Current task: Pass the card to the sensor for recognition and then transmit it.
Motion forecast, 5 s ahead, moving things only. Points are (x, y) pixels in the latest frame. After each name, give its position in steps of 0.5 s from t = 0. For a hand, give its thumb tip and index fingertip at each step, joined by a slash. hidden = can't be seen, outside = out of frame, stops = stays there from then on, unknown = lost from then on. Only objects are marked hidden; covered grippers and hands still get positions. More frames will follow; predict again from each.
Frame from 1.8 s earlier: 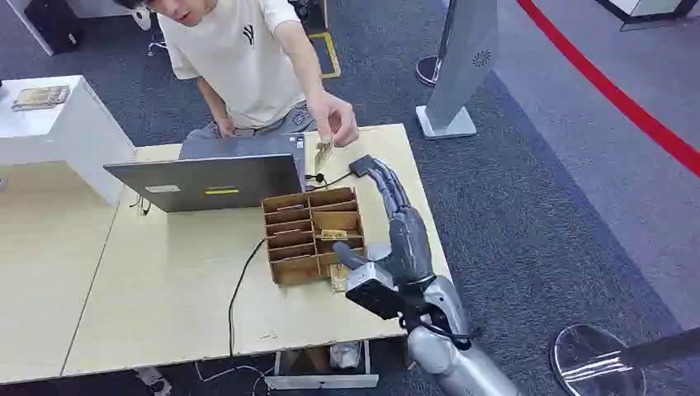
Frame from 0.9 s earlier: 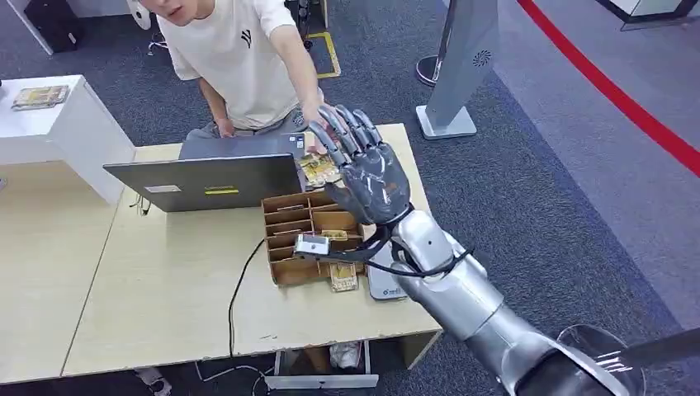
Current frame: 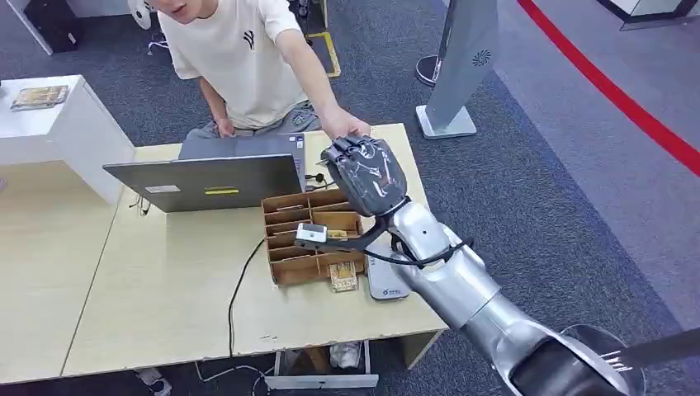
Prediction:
gold patterned card: hidden (327, 182) (350, 188) (389, 221) (389, 235) (389, 249) (389, 263) stops
five-fingered robot hand: (331, 167)/(324, 156) (325, 186)/(318, 176) (355, 188)/(357, 175) (398, 217)/(402, 207) (397, 231)/(402, 222) (395, 245)/(402, 237) (394, 259)/(402, 253) stops
human hand on the right: (334, 144)/(346, 148) (278, 90)/(277, 98) (306, 124)/(313, 130) (315, 126)/(322, 131) (312, 126)/(318, 132) (308, 127)/(315, 132) (305, 127)/(312, 132) stops
human hand on the left: (233, 130)/(227, 138) (233, 130)/(227, 138) (243, 116)/(234, 132) (252, 110)/(250, 124) (250, 111)/(250, 124) (249, 111)/(250, 124) (247, 112)/(249, 125) (247, 112)/(249, 124) (246, 112)/(249, 124) (249, 110)/(249, 123) (255, 107)/(249, 123)

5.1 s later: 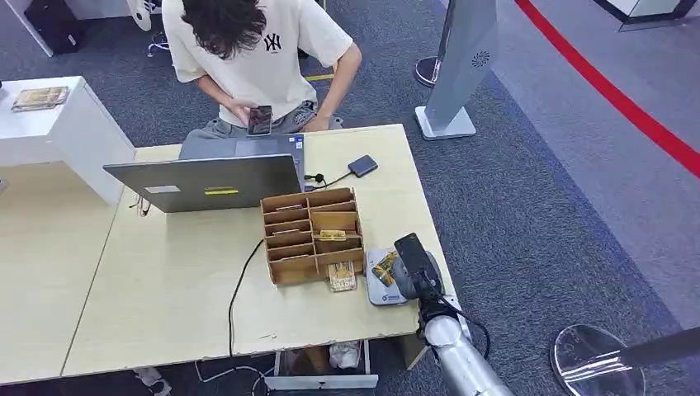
human hand on the right: (302, 129)/(310, 133) (305, 129)/(312, 133) (310, 128)/(317, 133) (317, 127)/(324, 132) (323, 126)/(330, 131) (326, 126)/(333, 131) (327, 126)/(334, 131) (324, 126)/(331, 131) stops
human hand on the left: (256, 106)/(249, 123) (247, 126)/(241, 134) (243, 134)/(236, 139) stops

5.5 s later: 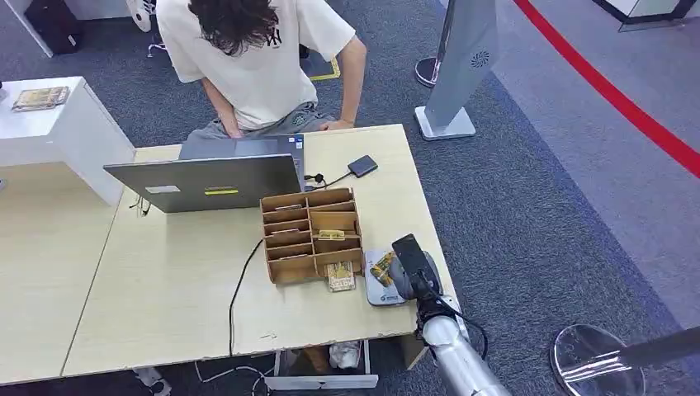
gold patterned card: (389, 266) (389, 266) (388, 266) (388, 266) (388, 266) (388, 266) (388, 266) (386, 264) (385, 232) (372, 192) (339, 138)
five-fingered robot hand: (394, 263)/(402, 256) (394, 263)/(402, 256) (394, 263)/(402, 256) (394, 263)/(402, 256) (394, 263)/(402, 256) (394, 263)/(402, 256) (394, 263)/(402, 256) (392, 259)/(400, 253) (392, 229)/(398, 220) (377, 190)/(381, 178) (339, 136)/(342, 121)
human hand on the right: (319, 127)/(327, 131) (319, 127)/(327, 131) (319, 127)/(327, 131) (319, 127)/(327, 131) (319, 127)/(327, 131) (320, 127)/(327, 131) (317, 121)/(325, 128) (331, 149)/(340, 158) (348, 151)/(363, 154) (345, 145)/(364, 145) (312, 127)/(331, 127)
human hand on the left: (243, 133)/(237, 140) (245, 132)/(240, 139) (254, 126)/(243, 137) (252, 118)/(245, 133) (256, 109)/(247, 125) (258, 85)/(244, 103) (199, 43)/(218, 30) (186, 43)/(203, 31) (191, 48)/(208, 34) (188, 52)/(204, 37) (171, 54)/(186, 39)

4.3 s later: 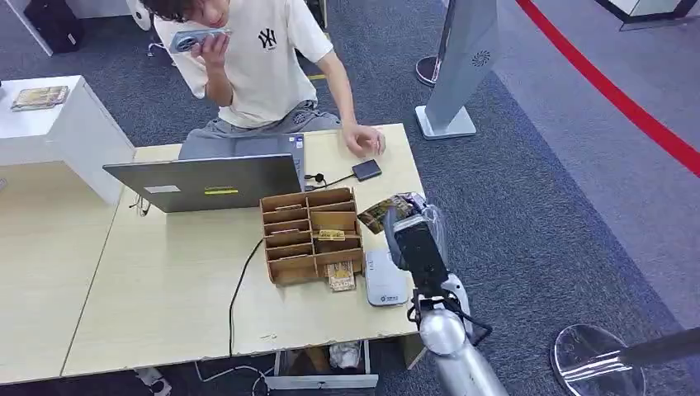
gold patterned card: (385, 213) (352, 159) (349, 125) (366, 104) (290, 113) (273, 117) (284, 112) hidden hidden hidden hidden
five-fingered robot hand: (392, 211)/(397, 200) (354, 157)/(358, 144) (352, 125)/(355, 111) (373, 107)/(377, 93) (360, 138)/(369, 68) (315, 173)/(350, 88) (304, 241)/(303, 210) (308, 254)/(306, 219) (312, 268)/(310, 228) (317, 261)/(314, 228) (321, 255)/(317, 228)
human hand on the right: (359, 152)/(377, 152) (325, 134)/(345, 134) (326, 120)/(344, 117) (349, 109)/(365, 101) (285, 107)/(292, 114) (276, 110)/(273, 119) (288, 104)/(283, 117) (255, 57)/(247, 59) (222, 10)/(210, 1) (228, 10)/(219, 2) (247, 20)/(237, 23)
human hand on the left: (195, 51)/(211, 36) (177, 53)/(193, 38) (184, 66)/(195, 62) (206, 85)/(211, 98) (223, 88)/(221, 108) (221, 89)/(220, 106) (218, 95)/(214, 113) (219, 96)/(218, 113) (221, 96)/(221, 113) (228, 99)/(227, 114) (238, 105)/(235, 120)

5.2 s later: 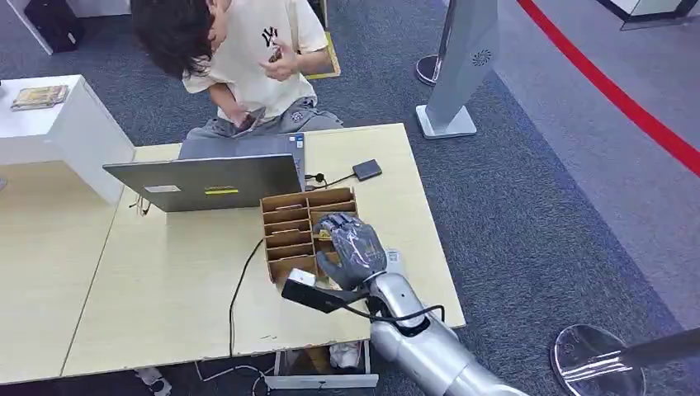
gold patterned card: (276, 56) (303, 126) (331, 131) (343, 139) (348, 144) stops
yellow printed card: (331, 236) hidden hidden (331, 236) (331, 236) (332, 238) (331, 238) (333, 235) (339, 233) (341, 224) (351, 206)
five-fingered robot hand: (319, 254)/(315, 229) (317, 259)/(312, 233) (312, 264)/(306, 235) (316, 254)/(312, 233) (321, 250)/(316, 231) (326, 251)/(321, 231) (331, 251)/(327, 231) (336, 245)/(332, 228) (339, 239)/(337, 228) (340, 229)/(339, 218) (350, 210)/(354, 199)
human hand on the right: (275, 42)/(260, 65) (301, 121)/(306, 130) (325, 129)/(340, 138) (325, 137)/(339, 147) (325, 140)/(340, 150) (326, 140)/(342, 145) (327, 141)/(343, 139) (329, 141)/(344, 142) (329, 142)/(345, 147) (329, 142)/(343, 150) (324, 133)/(340, 139)
human hand on the left: (247, 114)/(241, 127) (260, 129)/(247, 136) (260, 129)/(247, 136) (266, 130)/(250, 136) (270, 131)/(252, 137) (271, 132)/(253, 138) (267, 133)/(252, 138) stops

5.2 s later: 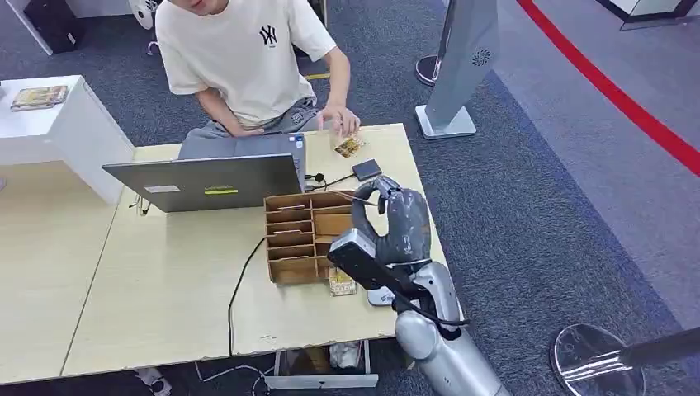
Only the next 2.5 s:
yellow printed card: (358, 199) (359, 198) (329, 149) hidden (329, 107) (326, 115)
five-fingered robot hand: (358, 202)/(363, 191) (360, 201)/(363, 190) (328, 154)/(327, 143) (301, 155)/(296, 142) (292, 201)/(272, 131) (280, 236)/(296, 164)
human hand on the right: (320, 127)/(338, 132) (311, 125)/(332, 144) (306, 95)/(339, 126) (310, 127)/(322, 133) (323, 109)/(328, 115) (329, 114)/(334, 119)

